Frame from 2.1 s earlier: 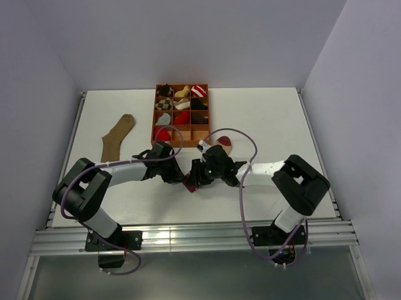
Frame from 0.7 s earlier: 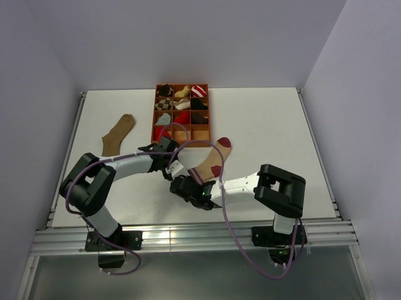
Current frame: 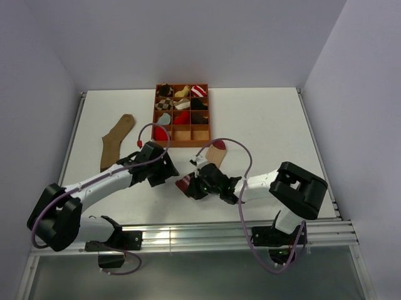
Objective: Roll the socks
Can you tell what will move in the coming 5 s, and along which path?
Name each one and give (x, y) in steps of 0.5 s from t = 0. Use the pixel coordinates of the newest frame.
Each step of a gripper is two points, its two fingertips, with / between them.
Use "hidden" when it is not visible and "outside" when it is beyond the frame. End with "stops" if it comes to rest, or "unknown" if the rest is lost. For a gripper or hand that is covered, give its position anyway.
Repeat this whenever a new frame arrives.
robot's left gripper: (165, 181)/(178, 173) (168, 189)/(179, 181) (175, 188)/(183, 183) (180, 185)/(185, 182) (182, 184)/(187, 182) (182, 184)/(187, 182) (182, 184)/(187, 182) (182, 184)/(187, 182) (182, 184)/(188, 182) (168, 186)/(180, 179) (173, 189)/(184, 182)
robot's right gripper: (187, 192)/(187, 192) (189, 195)/(189, 195) (189, 195)/(189, 195) (188, 189)/(193, 189) (183, 189)/(191, 185) (187, 197)/(194, 192) (188, 194)/(194, 190) (188, 195)/(194, 190) (193, 193)/(193, 193) (192, 192)/(192, 192) (189, 193)/(189, 193)

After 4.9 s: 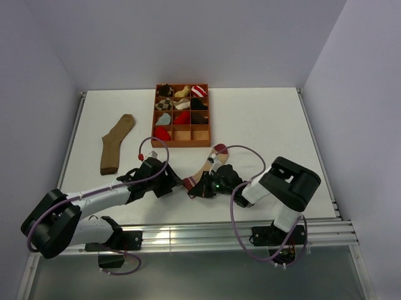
robot's left gripper: (172, 189)/(183, 182) (181, 186)/(188, 181) (183, 183)/(185, 182) (182, 182)/(184, 181) (182, 182)/(184, 182) (182, 182)/(184, 182) (181, 184)/(183, 183) (172, 184)/(182, 179) (169, 180)/(180, 172) (173, 185)/(183, 179) (171, 183)/(181, 176)

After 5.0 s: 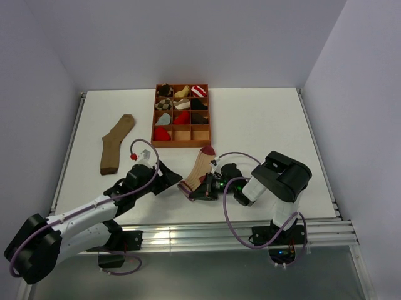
tan sock with maroon toe and heel: (200, 172) (200, 172) (201, 172) (201, 172) (202, 171) (204, 169) (203, 170) (197, 173) (189, 175) stops
robot's left gripper: (171, 183)/(181, 177) (175, 190)/(184, 185) (181, 186)/(189, 182) (184, 183)/(186, 181) (183, 179)/(186, 179) (183, 180)/(186, 179) (182, 180)/(187, 179) (165, 173)/(178, 166) (163, 192)/(176, 182) (170, 189)/(178, 181) (174, 184)/(177, 182)
robot's right gripper: (191, 197)/(191, 197) (190, 197)/(190, 197) (190, 197)/(190, 197) (193, 192)/(196, 192) (187, 186)/(197, 182) (184, 190)/(192, 185) (190, 188)/(190, 188) (188, 191)/(189, 191) (183, 195)/(183, 195) (181, 196)/(182, 196) (183, 193)/(186, 192)

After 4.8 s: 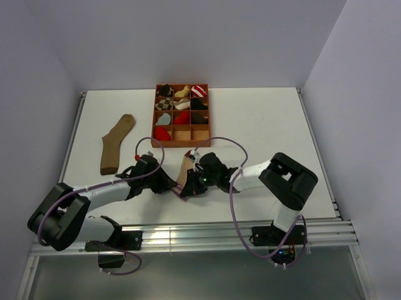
tan sock with maroon toe and heel: (187, 175) (192, 171) (194, 170) (194, 170) (195, 170) (195, 170) (192, 172) (191, 173) (193, 173) (197, 170) (199, 169)
robot's left gripper: (173, 186)/(176, 184) (175, 178)/(178, 177) (175, 178)/(178, 177) (175, 178)/(178, 178) (175, 178)/(179, 178) (169, 173)/(182, 170) (164, 174)/(176, 168) (172, 180)/(181, 174) (180, 177)/(182, 176) stops
robot's right gripper: (182, 195)/(183, 195) (179, 189)/(188, 183) (178, 194)/(186, 185) (178, 197)/(185, 188) (181, 191)/(181, 191) (185, 189)/(185, 189) (186, 191)/(186, 191) (186, 192)/(186, 192) (190, 187)/(193, 186) (183, 177)/(192, 170) (182, 190)/(189, 181)

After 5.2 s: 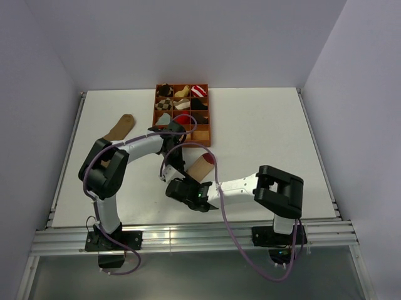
tan sock with maroon toe and heel: (199, 169) (198, 169) (195, 173) (195, 173) (196, 173) (198, 172) (200, 171) (201, 170) (202, 170) (196, 172) (187, 176)
robot's left gripper: (181, 175)/(183, 174) (178, 173)/(185, 172) (168, 164)/(179, 157) (176, 176)/(185, 168) (179, 179)/(188, 172) (186, 174)/(189, 172) (186, 174)/(190, 173) (186, 174)/(190, 173) (186, 173)/(190, 172) (176, 169)/(188, 165) (166, 169)/(177, 161)
robot's right gripper: (184, 191)/(190, 183) (188, 186)/(188, 186) (189, 184)/(189, 184) (189, 185)/(190, 185) (191, 185)/(192, 185) (194, 182)/(198, 182) (188, 172)/(197, 166) (186, 187)/(194, 179) (192, 180)/(192, 179) (188, 180)/(189, 180) (183, 184)/(184, 183)

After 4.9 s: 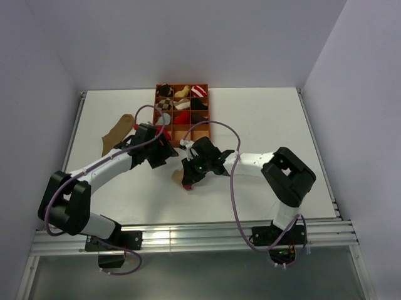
tan sock with maroon toe and heel: (187, 176) (186, 177) (186, 178) (188, 178) (188, 178) (189, 177) (189, 177) (185, 178) (180, 181) stops
robot's left gripper: (166, 162)/(177, 154) (167, 183)/(176, 174) (168, 186)/(176, 176) (176, 181)/(180, 175) (175, 176)/(181, 173) (176, 175)/(182, 172) (175, 175)/(182, 172) (168, 171)/(181, 164) (161, 182)/(173, 174) (167, 185)/(175, 177) (172, 181)/(178, 176)
robot's right gripper: (184, 183)/(185, 182) (183, 185)/(184, 184) (182, 185)/(183, 185) (183, 184)/(185, 184) (189, 179)/(197, 176) (174, 185)/(187, 177) (179, 186)/(187, 180) (183, 185)/(184, 185) (179, 189)/(180, 188) (178, 190)/(179, 190) (181, 187)/(185, 185)

